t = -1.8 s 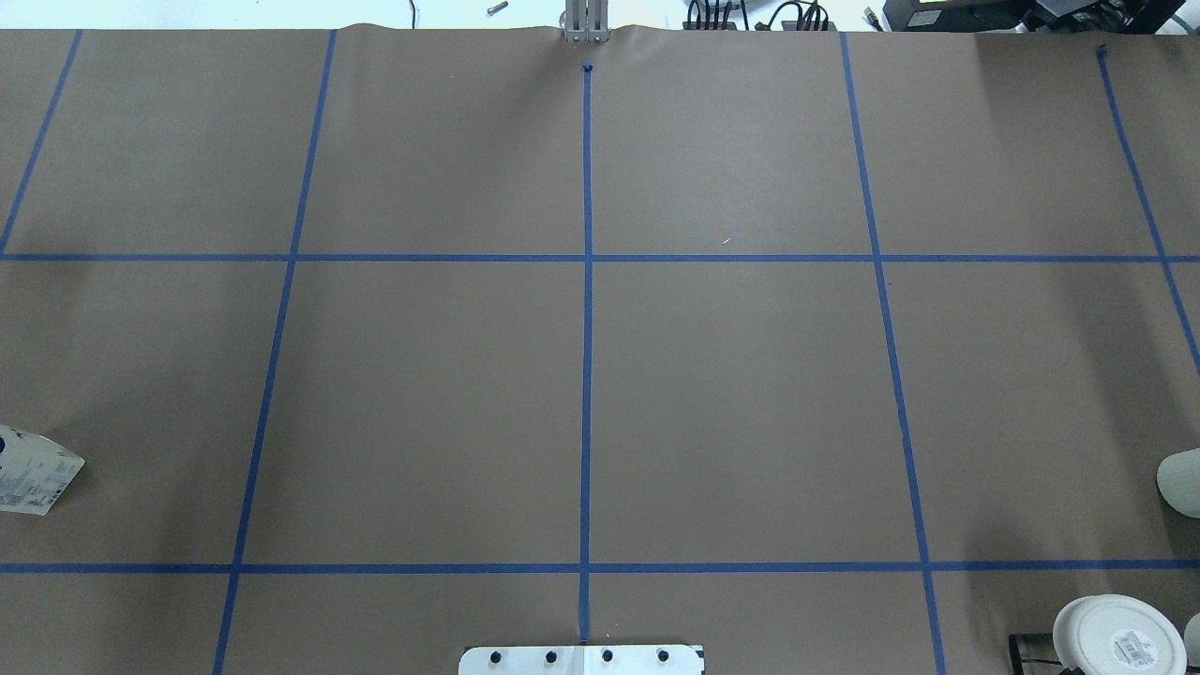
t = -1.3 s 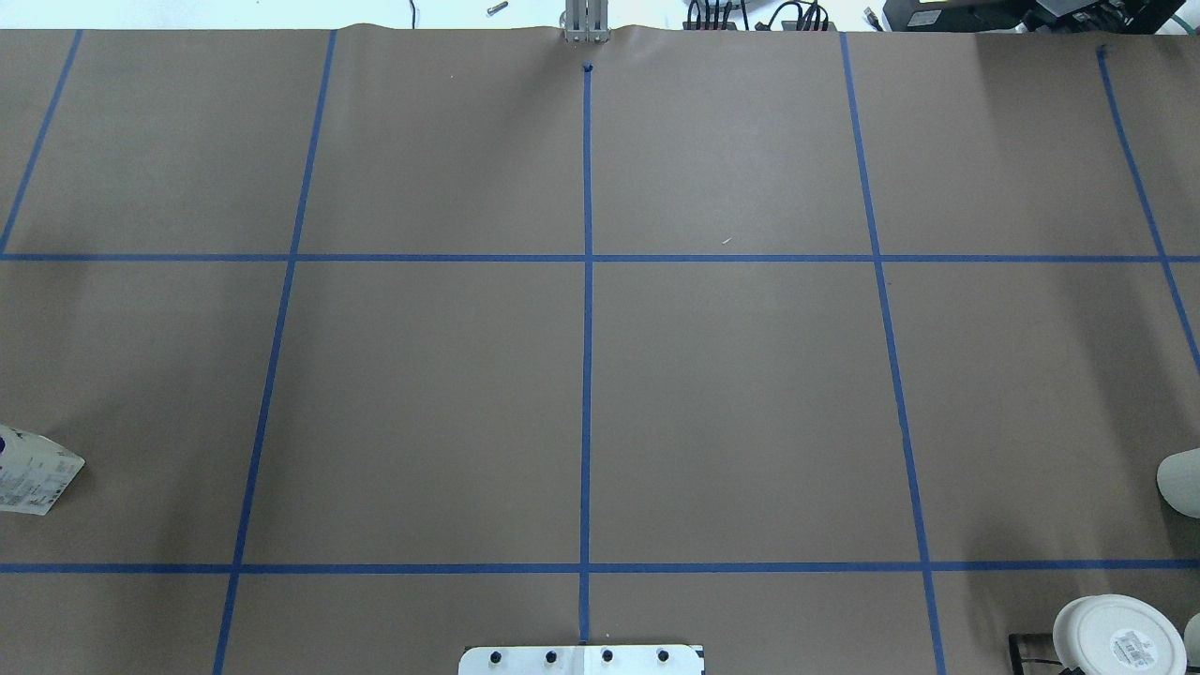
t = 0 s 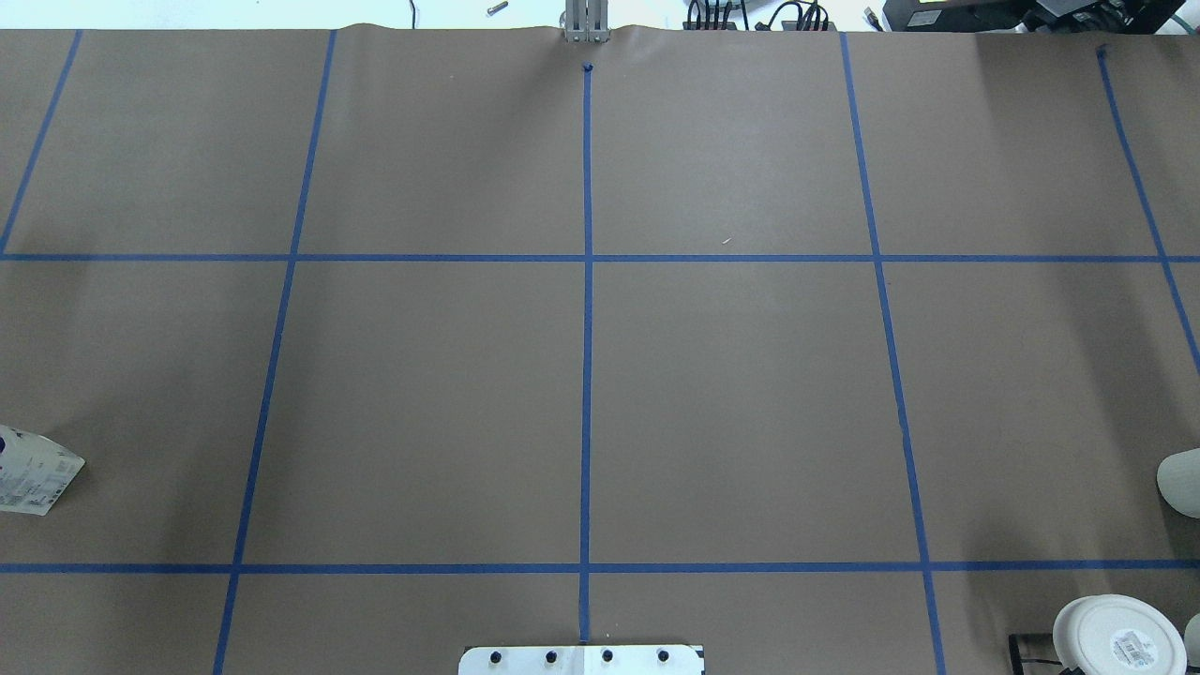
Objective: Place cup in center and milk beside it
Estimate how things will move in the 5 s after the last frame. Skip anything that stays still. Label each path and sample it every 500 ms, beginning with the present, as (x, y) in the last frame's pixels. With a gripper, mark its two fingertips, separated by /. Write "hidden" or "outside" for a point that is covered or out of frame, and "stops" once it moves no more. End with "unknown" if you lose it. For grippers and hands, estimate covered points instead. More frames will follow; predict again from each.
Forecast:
white mug: (1189, 482) (1189, 482) (1189, 482) (1189, 482) (1189, 482) (1188, 481) (1187, 481) (1185, 480) (1179, 453) (1102, 299) (983, 167)
robot's right gripper: outside outside outside outside outside outside outside outside outside (1198, 290)/outside (1018, 148)/(1021, 147)

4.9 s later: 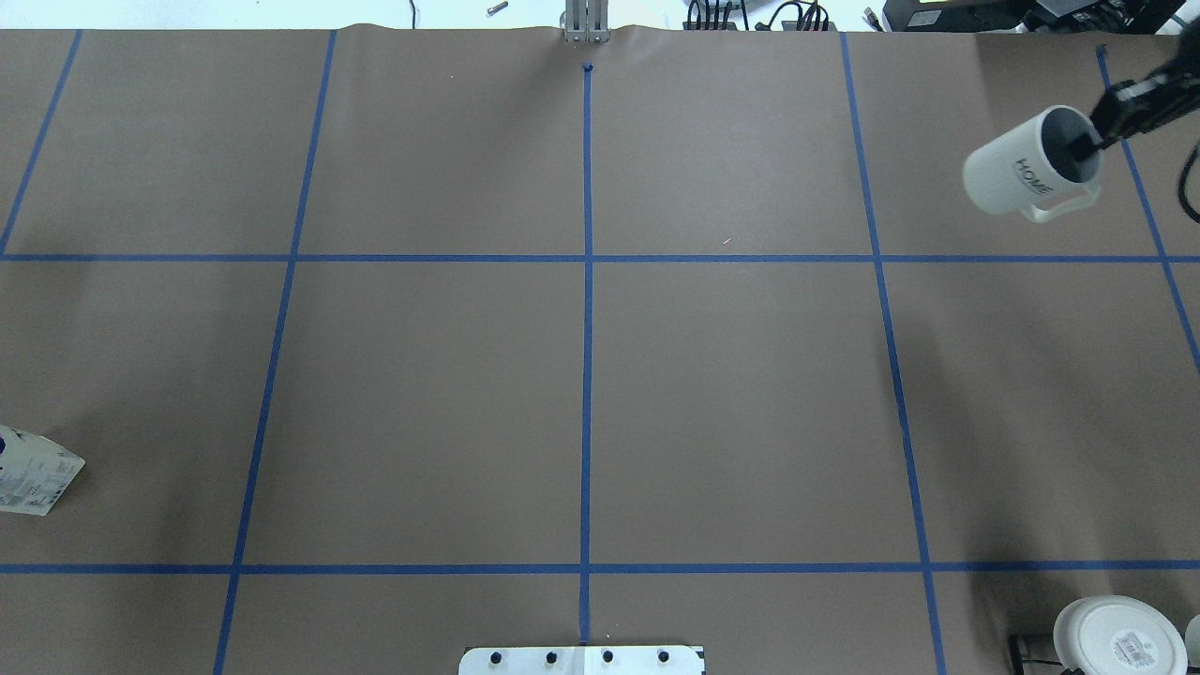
white mug: (1033, 163) (793, 185) (646, 219) (600, 232) stops
robot's right gripper: (1072, 159)/(1075, 158) (817, 179)/(820, 179) (663, 210)/(666, 210) (629, 231)/(632, 231) (620, 218)/(655, 213) (644, 180)/(715, 175) (759, 157)/(831, 156) (808, 158)/(880, 157) (818, 162)/(891, 161) stops

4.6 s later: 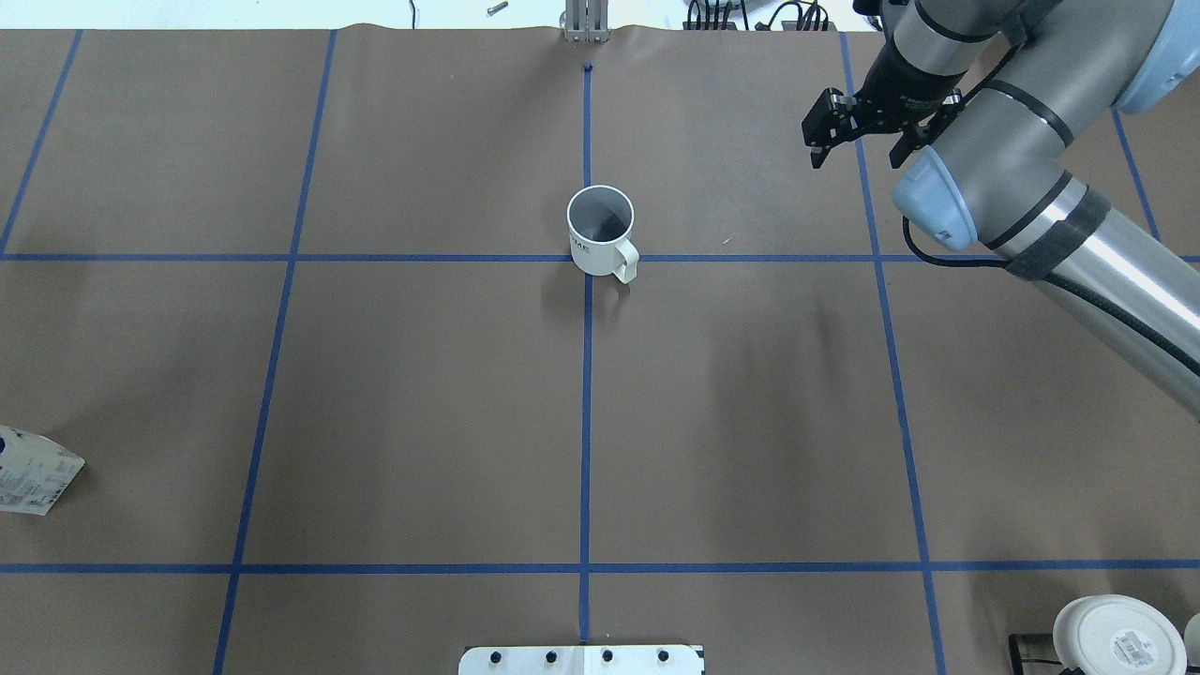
blue and white milk carton: (22, 469) (22, 469) (22, 469) (22, 469) (26, 468) (43, 442) (89, 337) (201, 237) (363, 213) (474, 206) (524, 217)
robot's left gripper: outside outside outside outside outside outside outside/(34, 307) (144, 185)/(191, 188) (333, 161)/(375, 157) (448, 171)/(488, 166) (498, 179)/(536, 174)
robot's right gripper: (816, 165)/(889, 164) (816, 166)/(888, 165) (817, 167)/(889, 166) (815, 168)/(887, 168) (812, 172)/(884, 171) (811, 173)/(883, 172) (817, 177)/(889, 176) (829, 182)/(900, 182) (838, 189)/(909, 189) stops

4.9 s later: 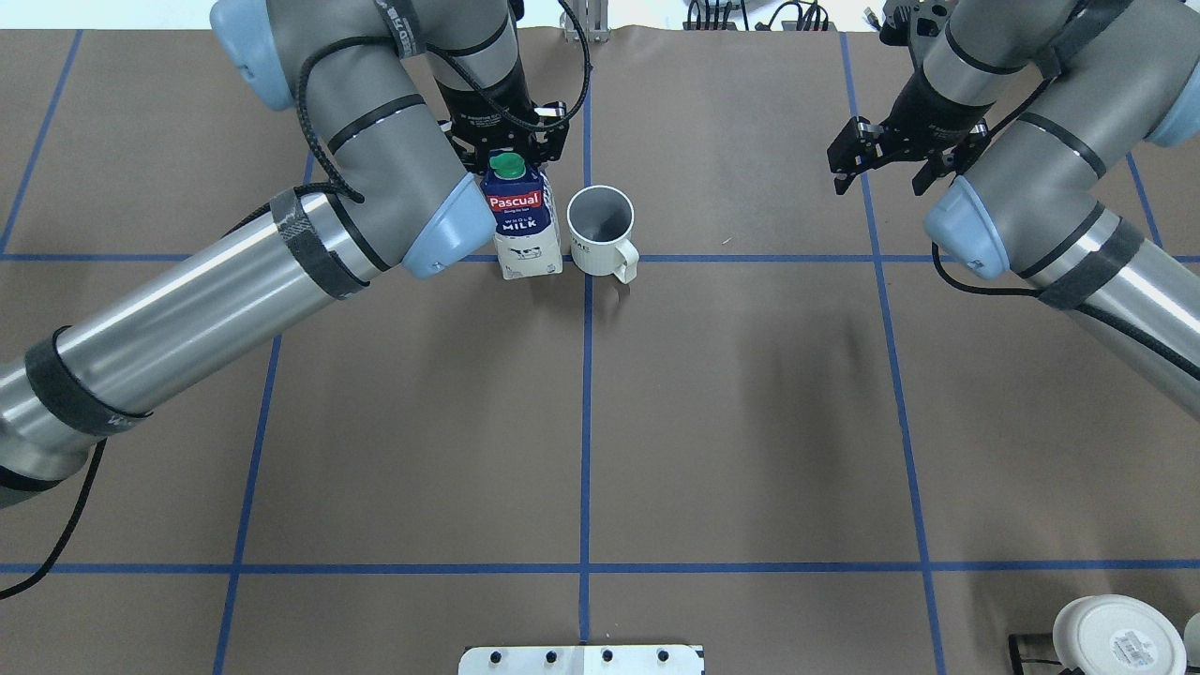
robot's left gripper: (494, 179)/(532, 174) (503, 184)/(541, 179) (494, 181)/(565, 171) (453, 153)/(535, 141) (263, 189)/(349, 177) (116, 210)/(203, 200) outside outside outside outside outside
robot's right gripper: (840, 191)/(911, 191) (840, 190)/(911, 190) (838, 190)/(910, 190) (848, 186)/(919, 186) (907, 181)/(980, 183) (1044, 182)/(1115, 184) (1186, 182)/outside outside outside outside outside

